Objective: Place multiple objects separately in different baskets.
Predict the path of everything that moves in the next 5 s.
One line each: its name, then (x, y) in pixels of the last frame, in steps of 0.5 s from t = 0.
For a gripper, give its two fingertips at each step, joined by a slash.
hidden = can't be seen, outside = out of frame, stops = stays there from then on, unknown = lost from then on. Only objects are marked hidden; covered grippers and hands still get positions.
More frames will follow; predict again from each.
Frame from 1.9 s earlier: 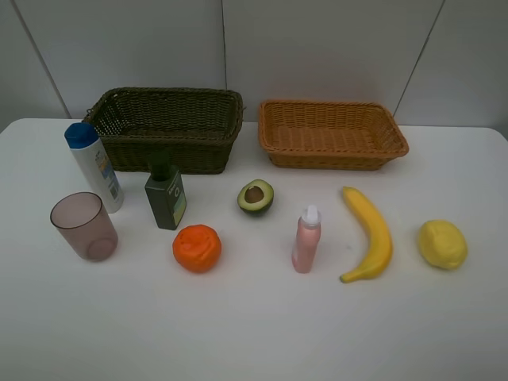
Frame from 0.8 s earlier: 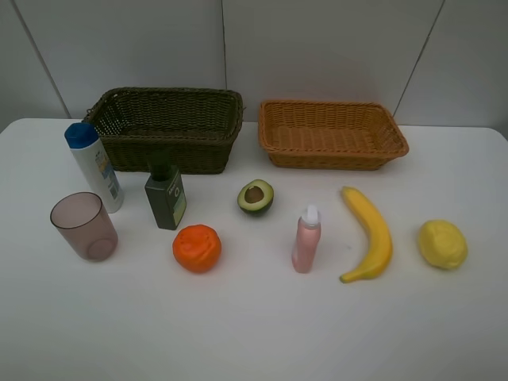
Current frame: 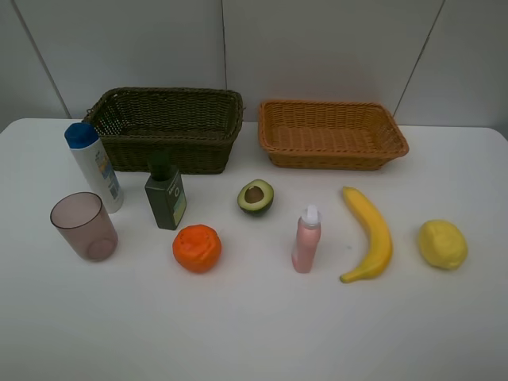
black robot gripper: outside outside outside (502, 183)/(506, 183) (467, 196)/(506, 194) (433, 213)/(500, 211) (416, 232)/(482, 230) (410, 247)/(473, 246) (409, 255)/(469, 253) (420, 255)/(466, 250) (423, 257)/(469, 251)

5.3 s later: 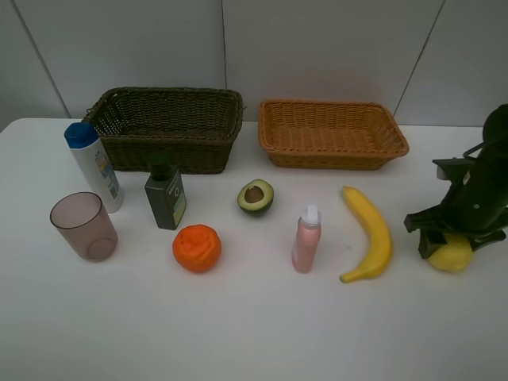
yellow lemon: (448, 249) (459, 188) (451, 128) (414, 97) (384, 109) (368, 129) (367, 129) (362, 128) (352, 129) (344, 130) (344, 130)
black robot gripper: (424, 258)/(471, 252) (432, 199)/(482, 190) (423, 139)/(473, 128) (390, 104)/(433, 94) (364, 113)/(400, 106) (350, 132)/(384, 127) (350, 131)/(383, 127) (345, 131)/(379, 126) (338, 130)/(375, 125) (333, 128)/(373, 124) (345, 119)/(388, 115)

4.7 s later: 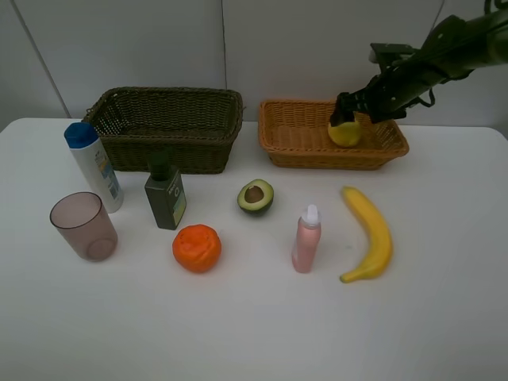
black robot gripper: (333, 125)/(374, 122) (352, 116)/(396, 112) (370, 141)/(415, 136) (374, 148)/(420, 146) (368, 181)/(415, 174) (363, 214)/(409, 202) (360, 226)/(405, 216) (358, 233)/(403, 223) (360, 232)/(400, 222) (366, 231)/(397, 222) (371, 229)/(395, 221)

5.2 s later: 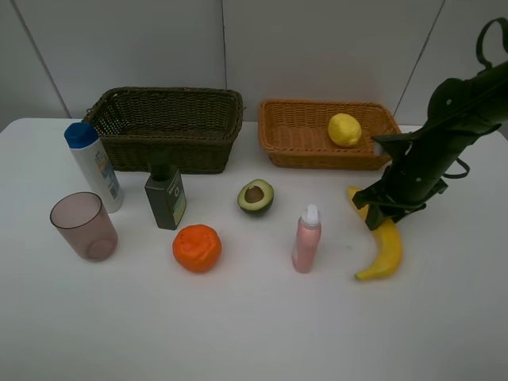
yellow banana: (383, 233) (386, 236) (400, 238) (415, 215) (414, 152) (392, 125) (371, 99) (359, 105) (353, 112) (347, 118) (341, 125)
black robot gripper: (371, 229)/(395, 221) (373, 232)/(398, 224) (384, 232)/(411, 223) (398, 208)/(424, 197) (400, 148)/(422, 134) (382, 128)/(399, 115) (365, 108)/(375, 95) (355, 119)/(364, 105) (352, 121)/(360, 107) (351, 121)/(357, 108) (350, 121)/(355, 110)

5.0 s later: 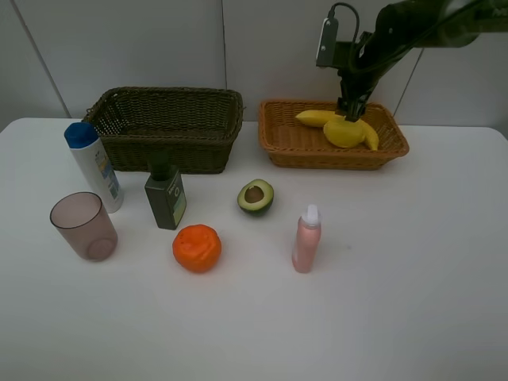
black robot gripper: (350, 121)/(355, 110) (348, 121)/(353, 109) (345, 120)/(352, 109) (341, 119)/(349, 110) (337, 113)/(349, 110) (334, 108)/(363, 101) (331, 103)/(377, 93) (319, 123)/(373, 110) (300, 164)/(357, 150) (290, 200)/(347, 188) (285, 231)/(343, 223)

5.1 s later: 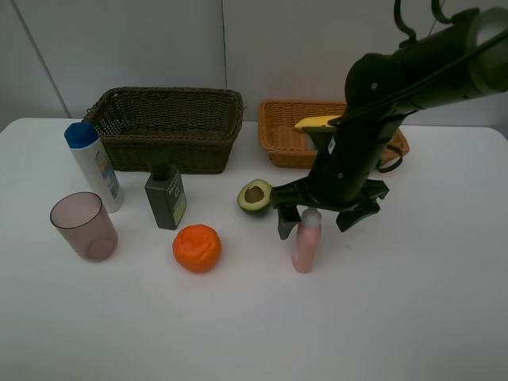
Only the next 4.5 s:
pink bottle with white cap: (306, 240) (309, 240) (314, 240) (316, 241) (314, 231) (299, 186) (274, 137) (237, 87) (218, 73) (217, 85)
black robot gripper: (283, 239)/(342, 231) (290, 244)/(339, 236) (301, 245)/(332, 237) (303, 246)/(333, 236) (300, 235)/(331, 222) (286, 190)/(318, 173) (261, 141)/(294, 123) (224, 88)/(257, 74) (206, 73)/(236, 68) (205, 86)/(232, 85)

